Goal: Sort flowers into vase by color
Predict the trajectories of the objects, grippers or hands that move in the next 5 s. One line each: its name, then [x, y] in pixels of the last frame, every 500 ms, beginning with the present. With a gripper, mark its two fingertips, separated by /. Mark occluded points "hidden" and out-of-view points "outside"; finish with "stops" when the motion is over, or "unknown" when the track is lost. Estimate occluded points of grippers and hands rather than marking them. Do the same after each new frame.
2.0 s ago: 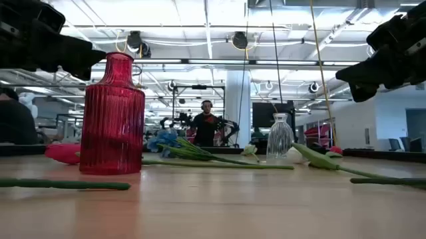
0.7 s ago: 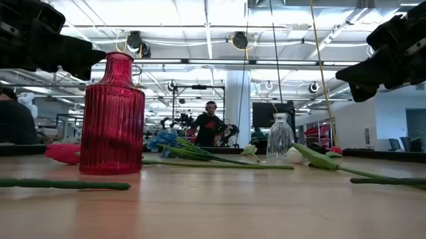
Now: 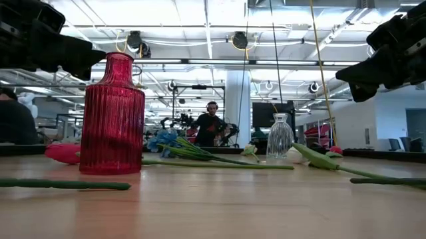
pink tulip: [150, 161] [150, 161] [150, 161] [150, 161] [150, 161] [150, 161] [151, 161] [183, 105] [215, 48] [204, 9] [148, 7]
robot's right gripper: [337, 76]/[337, 76] [338, 66]/[338, 66] [309, 43]/[309, 43] [278, 48]/[278, 48] [231, 89]/[231, 89] [212, 142]/[211, 143] [198, 170]/[198, 170] [224, 124]/[224, 124] [245, 70]/[245, 70] outside outside

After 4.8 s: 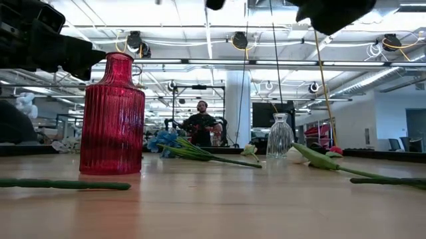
pink tulip: [158, 1] [132, 16] [123, 23] [124, 25] [123, 28] [121, 32] [120, 37] [111, 42] stops
robot's right gripper: outside outside outside outside outside outside outside outside/[116, 2] [148, 1]/[151, 9] [269, 64]/[268, 66] [338, 103]/[338, 103]

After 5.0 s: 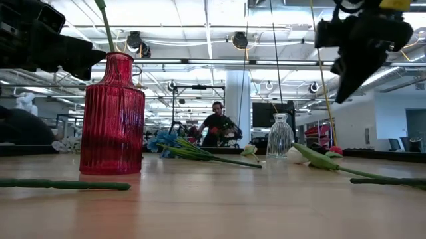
white tulip: [334, 165] [334, 165] [334, 165] [334, 165] [324, 129] [314, 93] [297, 66] [283, 58] [280, 72] [278, 84] [277, 92]
clear glass vase: [281, 137] [281, 137] [281, 137] [281, 137] [281, 137] [281, 137] [281, 137] [281, 137] [281, 137] [283, 138] [290, 138]
robot's left gripper: [104, 56]/[91, 48] [104, 56]/[91, 48] [104, 55]/[91, 47] [110, 66]/[103, 51] [114, 69]/[110, 55] [115, 65]/[112, 53] [118, 71]/[123, 63] [128, 73]/[136, 67] [130, 69]/[138, 63] stops
robot's right gripper: [338, 103]/[338, 103] [340, 117]/[341, 118] [310, 130]/[311, 130] [300, 143]/[313, 150] [315, 170]/[317, 170] [292, 80]/[292, 80] [290, 27]/[290, 28] [284, 30]/[284, 30] [275, 43]/[275, 43] [271, 62]/[271, 64] [275, 61]/[276, 68]

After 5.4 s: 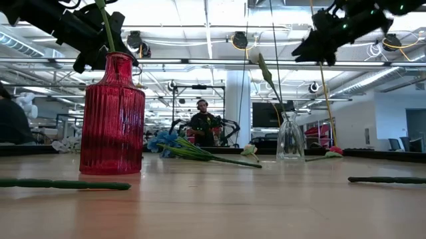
blue flower bunch: [192, 151] [192, 151] [192, 151] [192, 151] [192, 151] [192, 151] [192, 151] [192, 151] [189, 139] [177, 106] [170, 71]
robot's left gripper: [130, 69]/[138, 63] [129, 71]/[138, 64] [126, 90]/[135, 83] [123, 110]/[133, 103] [158, 91]/[169, 86] [187, 105]/[202, 101] [186, 138]/[204, 136] [187, 159]/[204, 157] [190, 160]/[194, 160] [181, 133]/[182, 133] [166, 83]/[167, 83]
robot's right gripper: [292, 55]/[295, 60] [328, 69]/[329, 70] [334, 73]/[334, 73] [337, 74]/[337, 74] [337, 74]/[337, 74] [346, 78]/[346, 78] [346, 78]/[346, 78] [347, 78]/[347, 78] [344, 77]/[344, 77] stops

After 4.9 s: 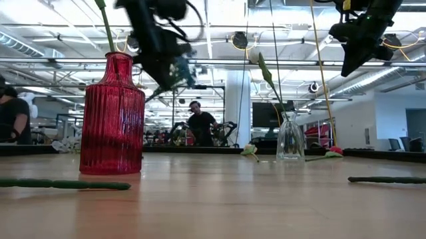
pink tulip: [111, 42] [111, 42] [111, 42] [110, 42] [109, 42] [109, 43] [109, 47] [109, 52] [105, 54] [101, 54] [100, 54]
blue flower bunch: [168, 79] [171, 40] [157, 16] [149, 16] [137, 15] [127, 18] [127, 34] [127, 50] [121, 55] [116, 56] [115, 56]
red ribbed glass vase: [113, 116] [113, 116] [113, 116] [113, 116] [112, 116] [112, 117] [112, 119] [113, 121] [108, 122] [103, 122] [101, 122]
robot's left gripper: [166, 87]/[167, 86] [175, 38]/[175, 37] outside outside outside outside outside [141, 34]/[140, 33] [142, 52]/[136, 44] [127, 60]/[113, 45] [93, 61]/[76, 48]

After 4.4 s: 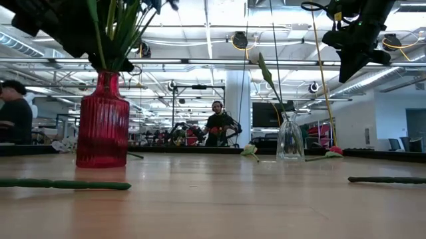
white flower bunch: [92, 148] [92, 148] [92, 148] [92, 148] [92, 148] [92, 148] [92, 148] [92, 149] [98, 146] [133, 109] [173, 43]
robot's left gripper: [132, 66]/[119, 52] [98, 58]/[81, 44] [97, 82]/[96, 78] [102, 102]/[114, 99] [124, 119]/[138, 116] [118, 124]/[132, 121] [100, 137]/[115, 136] [96, 152]/[112, 150] [97, 159]/[106, 159] [137, 119]/[138, 118] [177, 33]/[177, 33]
robot's right gripper: [341, 83]/[341, 83] [341, 83]/[341, 83] [341, 83]/[341, 83] [341, 83]/[341, 83] [330, 79]/[330, 79] [312, 69]/[312, 69] [310, 67]/[311, 67] [311, 67]/[311, 67] [311, 67]/[311, 67] [310, 67]/[310, 67] [317, 57]/[317, 57]

